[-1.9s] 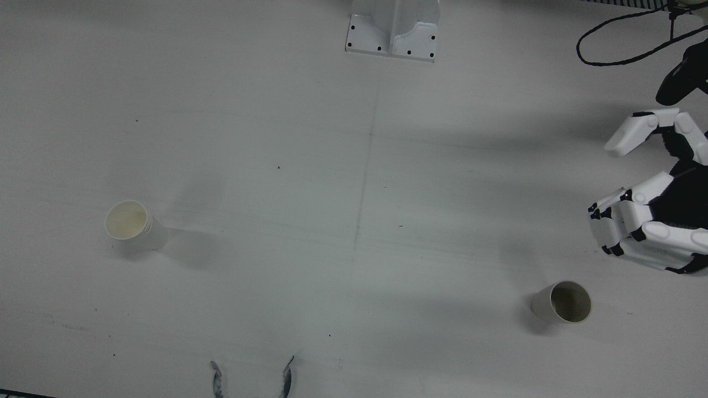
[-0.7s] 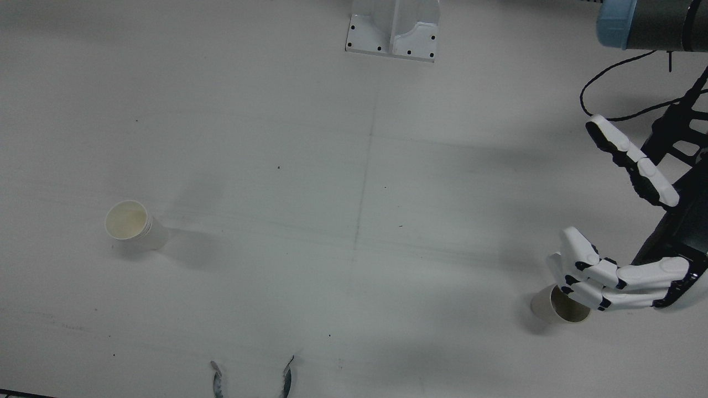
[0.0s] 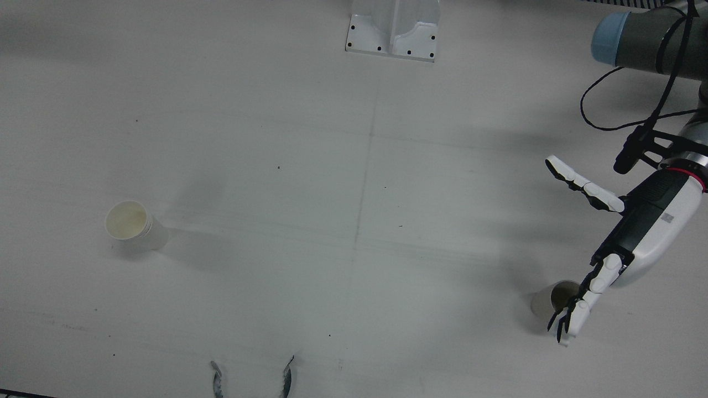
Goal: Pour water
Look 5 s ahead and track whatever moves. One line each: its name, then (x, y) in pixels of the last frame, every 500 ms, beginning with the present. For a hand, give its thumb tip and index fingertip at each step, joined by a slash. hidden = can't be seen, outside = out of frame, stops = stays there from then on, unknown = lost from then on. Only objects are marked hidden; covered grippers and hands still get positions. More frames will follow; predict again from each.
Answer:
right robot hand: (548, 159)/(563, 342) (542, 202)/(570, 353) (555, 224)/(590, 366) (565, 243)/(607, 375) (563, 246)/(602, 373) (561, 250)/(598, 370) (556, 255)/(591, 373) (549, 259)/(584, 378) (545, 262)/(565, 358) (542, 264)/(546, 336) (546, 270)/(546, 324)

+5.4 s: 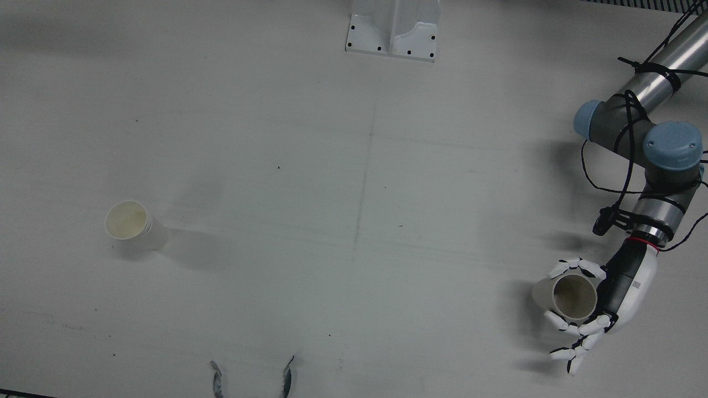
white paper cup: (565, 295) (568, 287) (567, 275) (565, 262) (572, 260) (579, 259) (586, 258) (598, 257) (609, 255) stops
left robot hand: outside outside outside (52, 164)/(0, 227) (77, 170)/(12, 234) (103, 176)/(25, 243) (129, 183)/(38, 251) (141, 192)/(50, 258) (150, 201)/(62, 265) (156, 202)/(91, 254) (161, 203)/(122, 243)
right robot hand: (550, 275)/(545, 314) (552, 265)/(548, 306) (549, 252)/(546, 294) (546, 239)/(542, 282) (552, 237)/(549, 280) (560, 236)/(557, 279) (568, 235)/(565, 278) (579, 233)/(577, 276) (590, 232)/(589, 275) (593, 232)/(592, 274) (596, 231)/(595, 273)

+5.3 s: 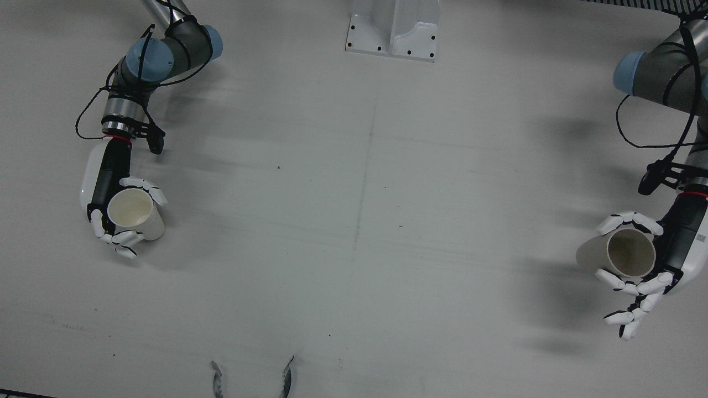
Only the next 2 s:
white paper cup: (616, 253) (619, 253) (620, 252) (604, 247) (589, 242)
white paper cup: (136, 213) (133, 210) (128, 207) (120, 204) (112, 201)
left robot hand: (165, 203)/(140, 235) (161, 203)/(132, 232) (157, 202)/(124, 229) (149, 199)/(116, 227) (141, 197)/(109, 224)
right robot hand: (597, 231)/(596, 272) (601, 230)/(600, 271) (602, 229)/(601, 270) (587, 224)/(583, 265) (572, 219)/(566, 260)

